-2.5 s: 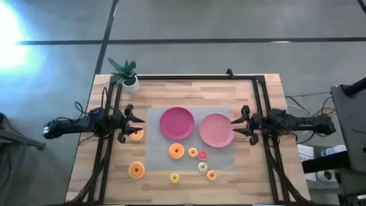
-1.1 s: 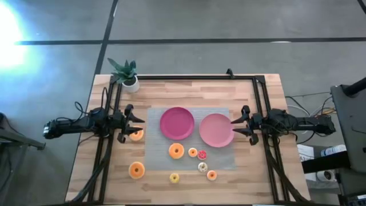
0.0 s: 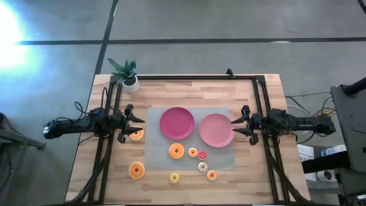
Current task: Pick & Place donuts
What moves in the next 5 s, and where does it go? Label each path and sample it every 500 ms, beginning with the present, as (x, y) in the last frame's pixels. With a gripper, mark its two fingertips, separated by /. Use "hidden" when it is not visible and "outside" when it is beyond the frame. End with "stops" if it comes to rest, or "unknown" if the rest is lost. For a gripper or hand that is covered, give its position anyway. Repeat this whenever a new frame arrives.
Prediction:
robot's right gripper: (232, 130)/(231, 124) (232, 130)/(231, 124) (232, 130)/(231, 124) (232, 130)/(231, 124) (232, 130)/(231, 124) (232, 130)/(231, 124) (232, 129)/(231, 123) (237, 125)/(235, 119) (239, 122)/(236, 117) (229, 123)/(228, 123) (227, 143)/(227, 143)

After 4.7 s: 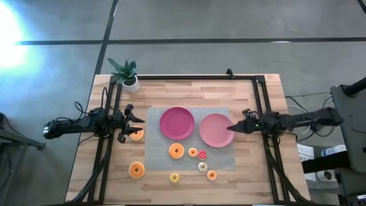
small pink-frosted donut: (212, 175) (212, 175) (212, 175) hidden hidden hidden hidden hidden (207, 142) (204, 138) (201, 134)
robot's left gripper: (145, 124)/(144, 129) (145, 124)/(144, 129) (145, 124)/(144, 129) (145, 124)/(144, 129) (145, 124)/(144, 129) (145, 124)/(144, 129) (145, 124)/(144, 129) (145, 124)/(144, 129) (145, 124)/(144, 129) (144, 121)/(142, 127) (119, 91)/(114, 93)
robot's right gripper: (227, 129)/(226, 129) (224, 152)/(225, 151) (220, 175)/(222, 172) (215, 187)/(216, 181) (210, 185)/(212, 176) (211, 183)/(213, 176) (210, 180)/(212, 176) (211, 177)/(211, 177) (207, 138)/(207, 138) (203, 133)/(203, 133) (200, 134)/(200, 134)

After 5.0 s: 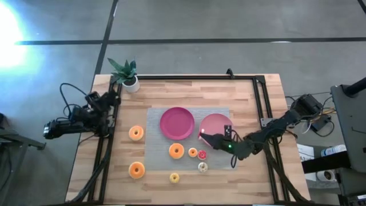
small pink-frosted donut: (201, 134) (192, 125) (184, 117) (178, 116) (175, 117) (176, 115) (176, 114) (176, 114) (178, 114) (180, 114) (172, 119)
robot's left gripper: (119, 91)/(114, 93) (138, 103)/(134, 103) (148, 112)/(144, 113) (163, 109)/(158, 111) (173, 110)/(168, 111) (178, 111)/(173, 112) (176, 113)/(171, 114) (175, 115)/(172, 116) (177, 115)/(177, 115) (181, 114)/(181, 114) (173, 122)/(173, 122)
robot's right gripper: (200, 134)/(200, 134) (192, 124)/(192, 124) (183, 116)/(183, 116) (175, 119)/(175, 119) (175, 118)/(175, 118) (176, 116)/(176, 116) (176, 114)/(176, 114) (177, 112)/(176, 112) (177, 115)/(176, 114) (201, 116)/(206, 114) (196, 123)/(202, 121)

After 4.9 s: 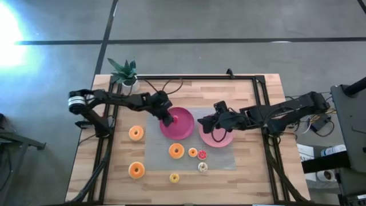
small pink-frosted donut: (173, 119) (170, 118) (167, 118) (165, 116) stops
robot's left gripper: (173, 121)/(173, 121) (171, 122)/(171, 122) (170, 120)/(170, 120) (165, 118)/(165, 118) (161, 112)/(163, 114) (161, 113)/(163, 116) (161, 113)/(163, 117) (161, 113)/(163, 117) (161, 113)/(163, 117) (161, 114)/(162, 117) (152, 113)/(154, 116)
robot's right gripper: (198, 120)/(203, 118) (193, 125)/(198, 123) (193, 125)/(198, 122) (193, 125)/(198, 122) (193, 125)/(198, 122) (201, 155)/(204, 149) (199, 167)/(201, 161) (199, 162)/(201, 156) (199, 160)/(201, 155) (198, 153)/(198, 152) (185, 123)/(185, 123)

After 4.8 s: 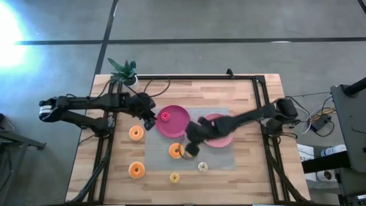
robot's left gripper: (155, 115)/(156, 118) (150, 109)/(152, 112) (148, 109)/(150, 112) (145, 111)/(147, 113) (145, 115)/(147, 117) (146, 116)/(148, 119) (146, 117)/(148, 119) (146, 117)/(148, 119) (146, 117)/(148, 119) (146, 117)/(148, 119) (159, 115)/(159, 118)
robot's right gripper: (188, 137)/(188, 137) (178, 117)/(178, 117) (170, 116)/(171, 116) (172, 116)/(172, 110) (188, 139)/(187, 132) (199, 160)/(197, 153) (194, 159)/(192, 152) (193, 160)/(192, 155) (191, 156)/(191, 154) (186, 144)/(186, 144) (175, 108)/(175, 108)

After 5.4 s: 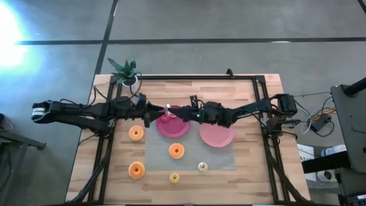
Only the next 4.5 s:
small blue-frosted donut: (168, 109) (166, 107) (165, 108) (165, 108) (165, 109) (166, 112) (166, 116) (165, 120) stops
robot's left gripper: (163, 108)/(165, 112) (161, 106)/(158, 109) (165, 106)/(163, 109) (167, 106)/(164, 110) (167, 109)/(166, 111) (168, 114)/(168, 114) (167, 123)/(167, 123) (166, 121)/(168, 124) (162, 119)/(165, 122) (161, 114)/(164, 117)
robot's right gripper: (168, 109)/(168, 109) (167, 107)/(167, 107) (167, 108)/(167, 108) (166, 108)/(166, 108) (166, 109)/(166, 109) (174, 105)/(176, 104) (184, 105)/(188, 104) (183, 106)/(187, 105) (183, 108)/(187, 107) (188, 123)/(192, 120)

